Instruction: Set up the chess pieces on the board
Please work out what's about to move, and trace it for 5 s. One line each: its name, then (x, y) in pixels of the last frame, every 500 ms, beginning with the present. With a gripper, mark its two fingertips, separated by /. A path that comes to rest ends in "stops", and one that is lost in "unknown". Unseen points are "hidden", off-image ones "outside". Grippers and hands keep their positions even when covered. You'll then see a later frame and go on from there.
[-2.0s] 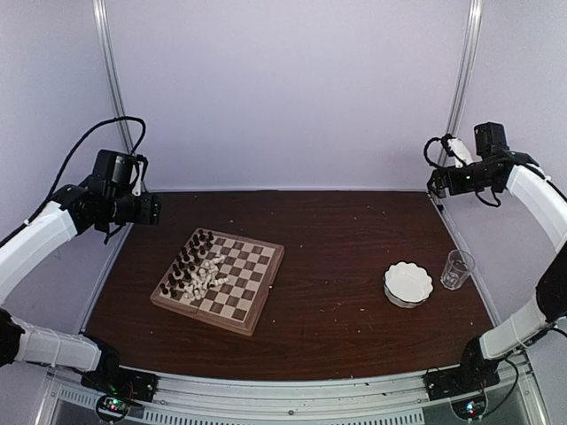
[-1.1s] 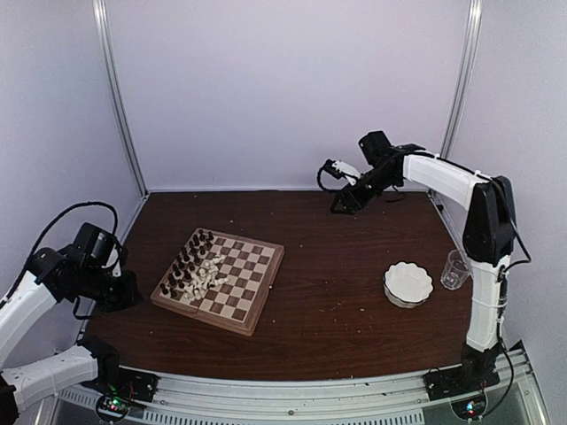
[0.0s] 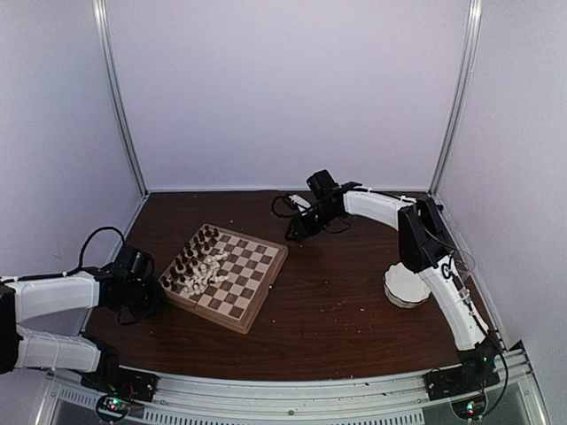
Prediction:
wooden chessboard: (223, 276) (228, 272) (239, 271) (254, 273) (271, 276) (291, 282) (298, 284) stops
tall white chess piece: (199, 274) (202, 263) (217, 255) (239, 252) (261, 252) (280, 257) (283, 260) (277, 261) stops
white chess knight: (188, 285) (186, 271) (197, 259) (218, 252) (238, 250) (257, 255) (260, 259) (254, 261) stops
white chess pawn: (209, 259) (216, 253) (233, 251) (257, 252) (278, 255) (298, 261) (302, 263) (297, 263) stops
small white chess piece: (222, 255) (230, 252) (247, 253) (269, 256) (290, 261) (309, 267) stops
robot's left gripper: (159, 306)/(165, 301) (156, 286)/(161, 281) (172, 268)/(177, 264) (192, 262)/(197, 259) (221, 260)/(226, 258) (242, 269)/(248, 267) (236, 286)/(244, 284) (214, 261)/(232, 261) (219, 199)/(243, 202) (195, 219)/(215, 213) (185, 198)/(203, 190)
robot's right gripper: (287, 239)/(294, 236) (277, 244)/(283, 242) (285, 258)/(290, 257) (303, 272)/(308, 270) (330, 289)/(334, 288) (356, 291)/(361, 290) (358, 282)/(363, 280) (360, 252)/(365, 249) (341, 228)/(348, 214) (287, 257)/(292, 243) (278, 258)/(283, 247)

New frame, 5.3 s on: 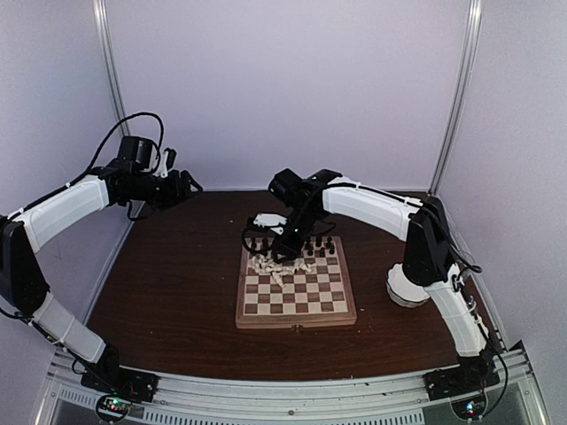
tall white chess piece: (277, 261) (277, 261) (277, 261) (280, 256) (298, 260) (318, 278) (306, 295) (303, 299) stops
robot's left gripper: (185, 199)/(202, 191) (187, 201)/(203, 192) (187, 201)/(204, 192) (188, 203)/(205, 194) (189, 205)/(206, 197) (190, 208)/(207, 199) stops
robot's right gripper: (277, 262)/(282, 252) (278, 261)/(280, 257) (277, 257)/(279, 255) (280, 245)/(282, 242) (302, 254)/(303, 251) (321, 275)/(321, 272) (304, 291)/(304, 287) (303, 295)/(303, 291) (300, 298)/(300, 294) stops

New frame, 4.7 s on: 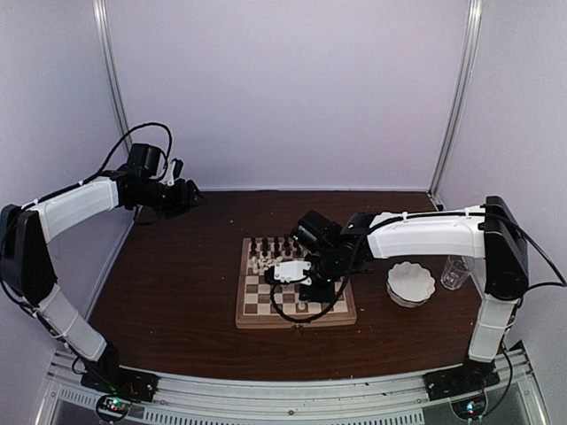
white chess knight: (254, 261) (254, 261) (254, 261) (254, 261) (254, 261) (254, 261) (254, 261) (253, 261) (251, 255) (257, 262) (264, 287)
robot's left gripper: (190, 209)/(206, 201) (190, 209)/(206, 201) (191, 209)/(207, 202) (244, 224)/(259, 229) (241, 253)/(256, 257) (244, 256)/(256, 259) (248, 256)/(258, 258) (251, 258)/(255, 259) (249, 251)/(251, 251) (267, 259)/(269, 260) (266, 283)/(268, 284)
robot's right gripper: (302, 299)/(302, 295) (303, 307)/(303, 296) (314, 285)/(315, 269) (368, 266)/(373, 253) stops

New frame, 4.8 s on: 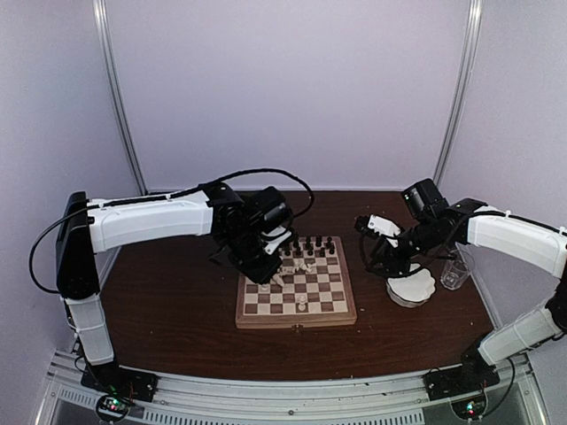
white chess knight: (264, 284) (263, 294) (263, 302) stops
robot's left gripper: (265, 279)/(267, 280) (265, 290)/(268, 291) (264, 297)/(266, 298) (265, 299)/(267, 300) (265, 299)/(267, 301) (262, 300)/(265, 302) (258, 298)/(268, 305) (262, 249)/(278, 259) (248, 234)/(264, 239) (216, 217)/(231, 220) (213, 207)/(229, 209)
robot's right gripper: (367, 269)/(371, 256) (368, 269)/(372, 256) (368, 269)/(372, 256) (368, 269)/(372, 256) (368, 269)/(372, 256) (367, 270)/(372, 256) (367, 270)/(372, 256) (367, 270)/(372, 256) (353, 246)/(355, 235) (308, 254)/(310, 246) (299, 269)/(302, 261)

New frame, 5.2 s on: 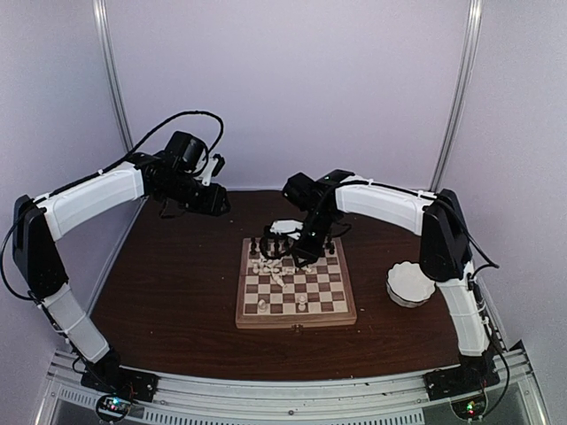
white chess pawn: (297, 263) (297, 263) (297, 263) (297, 263) (296, 263) (303, 263) (322, 276) (335, 290) stops
robot's right gripper: (299, 266)/(302, 258) (298, 269)/(301, 261) (297, 264)/(298, 260) (296, 264)/(298, 260) (296, 265)/(298, 262) (299, 257)/(300, 254) (333, 287)/(334, 284) (336, 289)/(336, 286) (338, 291)/(339, 288) stops

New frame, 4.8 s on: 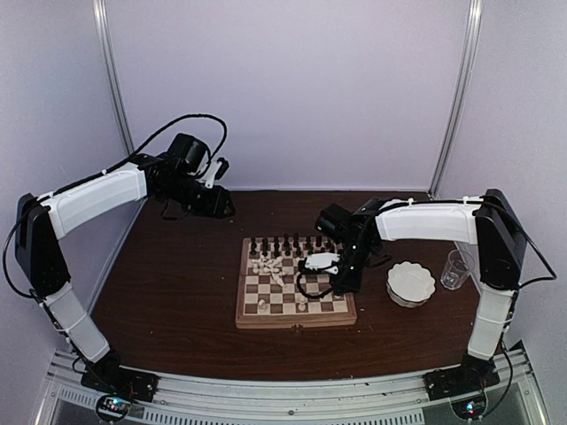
small white chess piece: hidden hidden (309, 268) (309, 268) (309, 268) (309, 268) (309, 268) (312, 262) (321, 249) (326, 242) (325, 243)
robot's left gripper: (219, 212)/(234, 213) (219, 212)/(234, 214) (220, 214)/(235, 215) (221, 215)/(236, 216) (222, 215)/(237, 216) (223, 216)/(237, 217) (223, 216)/(237, 217) (224, 216)/(239, 218) (256, 232)/(267, 230) (298, 249)/(306, 240) (310, 245)/(315, 236)
robot's right gripper: (337, 294)/(338, 291) (337, 298)/(339, 289) (332, 271)/(334, 261) (320, 269)/(322, 262) (317, 271)/(318, 262) (316, 271)/(317, 262) (314, 273)/(314, 269) (319, 268)/(319, 266) (323, 256)/(323, 253) (332, 247)/(332, 244) (329, 248)/(330, 245)

